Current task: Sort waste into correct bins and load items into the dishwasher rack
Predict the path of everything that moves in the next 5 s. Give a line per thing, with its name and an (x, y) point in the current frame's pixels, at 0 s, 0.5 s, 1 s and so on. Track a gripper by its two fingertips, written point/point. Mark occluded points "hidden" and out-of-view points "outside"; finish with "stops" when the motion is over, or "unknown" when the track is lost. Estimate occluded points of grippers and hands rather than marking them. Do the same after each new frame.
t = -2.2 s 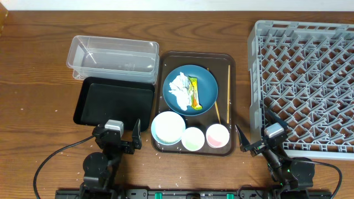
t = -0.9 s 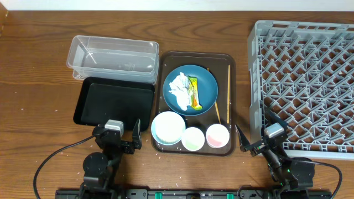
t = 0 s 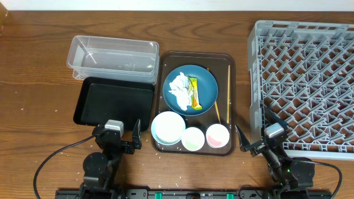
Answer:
pale green cup: (193, 139) (193, 139) (193, 139) (193, 139) (193, 139) (193, 139) (193, 139) (193, 139) (191, 134) (192, 123) (197, 103)
robot's left gripper: (113, 114)/(139, 120) (113, 114)/(139, 120) (113, 114)/(139, 119) (113, 113)/(139, 118) (113, 113)/(139, 116) (121, 105)/(146, 107) (160, 117)/(185, 124) (178, 129)/(197, 138) (188, 134)/(190, 134) (174, 107)/(174, 107) (186, 104)/(186, 104)
robot's right gripper: (236, 125)/(263, 111) (236, 125)/(263, 111) (236, 125)/(263, 111) (234, 127)/(259, 112) (234, 127)/(257, 113) (233, 110)/(256, 103) (232, 107)/(254, 105) (232, 110)/(254, 110) (232, 110)/(254, 110) (232, 108)/(253, 108) (204, 114)/(216, 93)

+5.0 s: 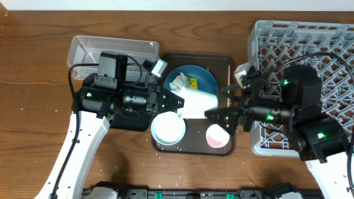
pale green cup: (197, 103) (195, 103) (229, 105) (283, 111) (290, 117) (290, 118) (290, 118) (290, 118) hidden hidden hidden
pink cup: (217, 136) (217, 136) (217, 136) (217, 136) (217, 136) (217, 136) (216, 136) (211, 119) (205, 104) (200, 100) (204, 94)
robot's left gripper: (186, 104)/(186, 104) (186, 105)/(186, 106) (182, 100)/(188, 101) (180, 100)/(187, 101) (180, 100)/(188, 102) (193, 123)/(209, 132) (205, 126)/(216, 132) (213, 121)/(214, 121) (189, 94)/(189, 94) (190, 98)/(190, 98) (189, 98)/(189, 98)
robot's right gripper: (204, 114)/(216, 93) (198, 118)/(202, 102) (238, 105)/(251, 101) (287, 118)/(305, 126) (281, 112)/(308, 126) (275, 102)/(301, 114) (268, 107)/(293, 119) (265, 109)/(289, 118) (229, 111)/(245, 98) (201, 117)/(209, 100) (199, 111)/(205, 98)

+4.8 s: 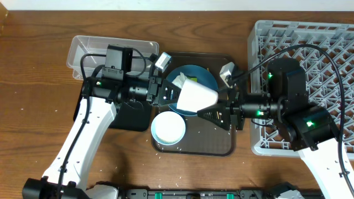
pink cup: (197, 97) (214, 89) (310, 107) (318, 115) (320, 119) hidden hidden hidden hidden hidden hidden
light blue bowl: (168, 128) (168, 128) (168, 128) (168, 128) (168, 128) (168, 128) (168, 128) (165, 123) (161, 115) (153, 105) (143, 97)
white rice: (169, 127) (169, 127) (169, 127) (169, 127) (169, 127) (169, 127) (169, 127) (166, 123) (161, 115) (152, 106) (140, 105)
robot's left gripper: (189, 97)/(189, 97) (189, 97)/(189, 97) (189, 97)/(190, 97) (189, 96)/(190, 97) (188, 95)/(191, 95) (177, 119)/(192, 121) (184, 126)/(191, 128) (188, 127)/(192, 128) (187, 134)/(187, 135) (165, 97)/(166, 97) (148, 90)/(148, 90)
robot's right gripper: (199, 112)/(205, 99) (221, 102)/(230, 95) (300, 114)/(316, 124) (317, 112)/(331, 125) (308, 106)/(325, 129) (283, 104)/(303, 114) (281, 106)/(301, 115) (281, 105)/(301, 114) stops

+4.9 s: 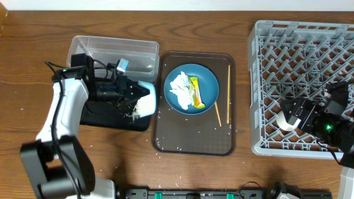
light blue bowl: (145, 99) (134, 90) (135, 94) (136, 98) (151, 103) (174, 110) (176, 131) (183, 134) stops
white rice: (143, 104) (129, 108) (128, 108) (126, 108) stops
robot's left gripper: (149, 91)/(149, 91) (131, 82)/(131, 81) (132, 85)/(132, 85) (133, 88)/(133, 88) (137, 92)/(137, 92) (178, 110)/(178, 110) (194, 135)/(195, 135) (190, 136)/(200, 141) (185, 82)/(201, 88) (193, 87)/(206, 93) (197, 87)/(206, 91)

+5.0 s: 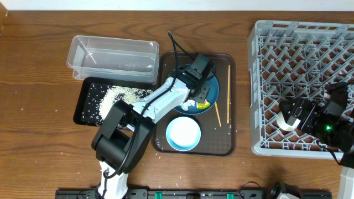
crumpled white napkin: (184, 91) (179, 91) (179, 92) (178, 91) (178, 91) (155, 75) (136, 62) (136, 62) (136, 62) (136, 62) hidden
yellow snack wrapper: (200, 93) (195, 94) (192, 97) (195, 96) (196, 96) (196, 96) (196, 96) (197, 96) hidden (147, 57) (145, 59)
robot's left gripper: (197, 87)/(206, 91) (185, 88)/(199, 94) (184, 79)/(199, 86) (177, 87)/(190, 93) (185, 88)/(186, 88) (142, 42)/(146, 42) (161, 58)/(175, 59) (198, 95)/(208, 100) (196, 89)/(197, 89) (143, 43)/(150, 43) (133, 57)/(156, 56)
robot's right gripper: (280, 104)/(302, 115) (280, 104)/(302, 115) (280, 104)/(302, 115) (279, 106)/(301, 117) (279, 107)/(301, 118) (278, 109)/(300, 121) (278, 110)/(300, 122) (278, 111)/(300, 124) stops

